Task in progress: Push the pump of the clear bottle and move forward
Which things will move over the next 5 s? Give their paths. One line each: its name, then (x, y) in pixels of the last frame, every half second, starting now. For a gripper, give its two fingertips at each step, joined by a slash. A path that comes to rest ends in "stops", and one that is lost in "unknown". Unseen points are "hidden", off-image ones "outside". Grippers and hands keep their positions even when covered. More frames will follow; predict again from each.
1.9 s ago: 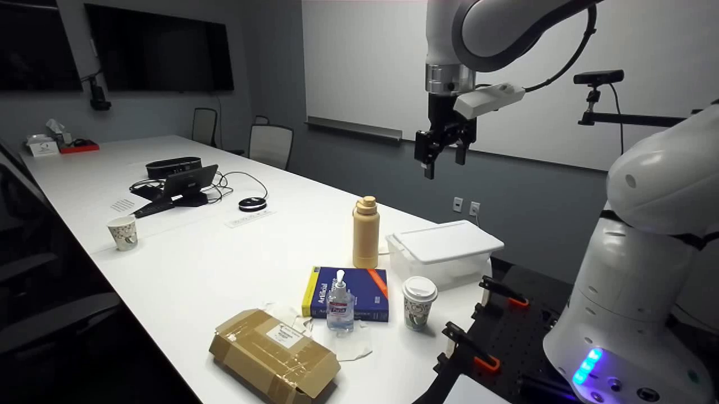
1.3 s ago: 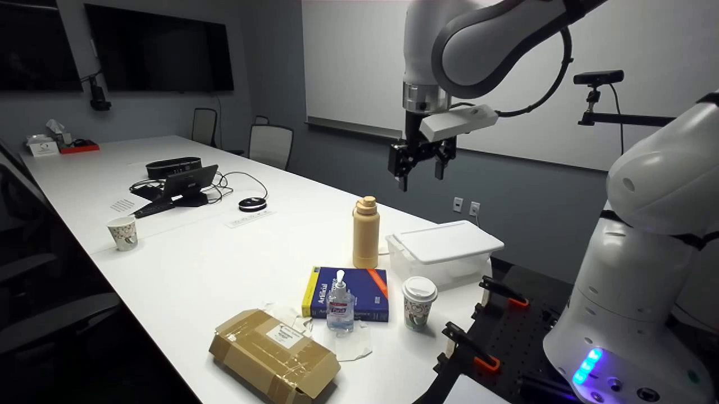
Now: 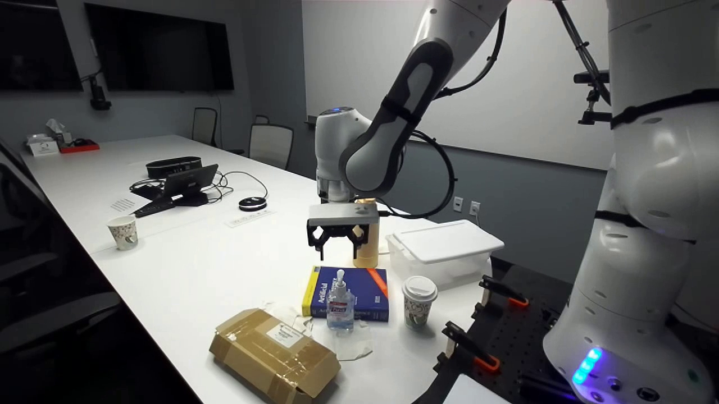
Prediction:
gripper: (353, 256)/(323, 257) (337, 261)/(326, 261) (335, 261)/(335, 261) (338, 265)/(337, 265) (342, 270)/(342, 270) (342, 273)/(341, 273) (342, 273)/(342, 273) (342, 274)/(342, 274) (341, 278)/(341, 277) stops

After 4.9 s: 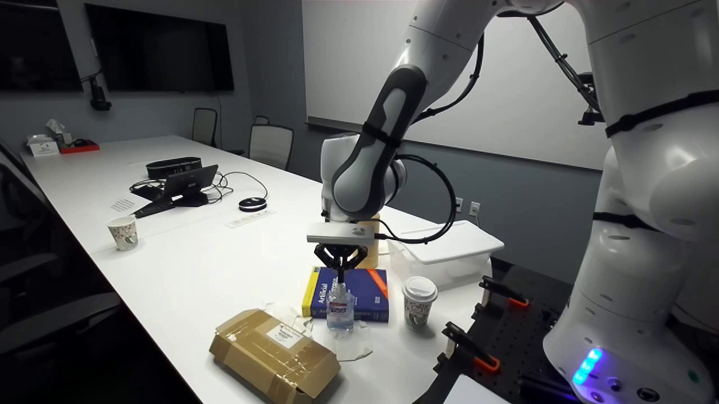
gripper: (341, 280)/(341, 280) (338, 279)/(338, 279) (335, 276)/(334, 276) (329, 270)/(329, 270) (331, 263)/(329, 263) (343, 262)/(321, 261) (355, 264)/(321, 263) (361, 274)/(327, 273) (356, 280)/(334, 280) (348, 281)/(341, 281) (341, 277)/(334, 277)

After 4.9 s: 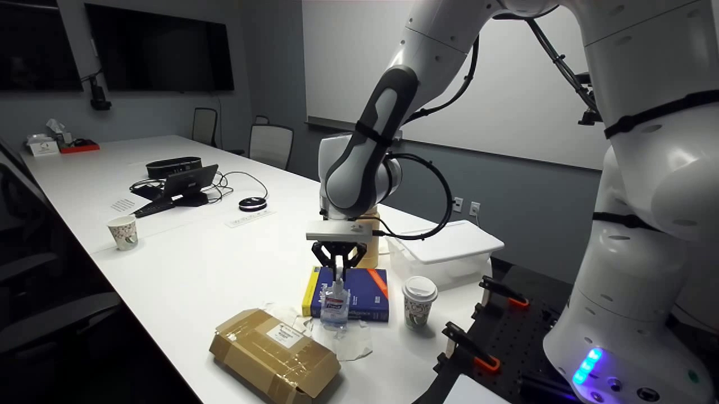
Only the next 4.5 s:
clear hand sanitizer pump bottle: (335, 301) (321, 280) (301, 255) (294, 251) (290, 251) (287, 252) (287, 267) stops
gripper: (343, 278)/(336, 278) (327, 259)/(319, 259) (308, 233)/(300, 234) (298, 227)/(291, 228) (291, 223)/(285, 224) (294, 235)/(288, 236) (295, 242)/(282, 245) (292, 232)/(264, 237) (293, 210)/(261, 215) (320, 213)/(285, 220)

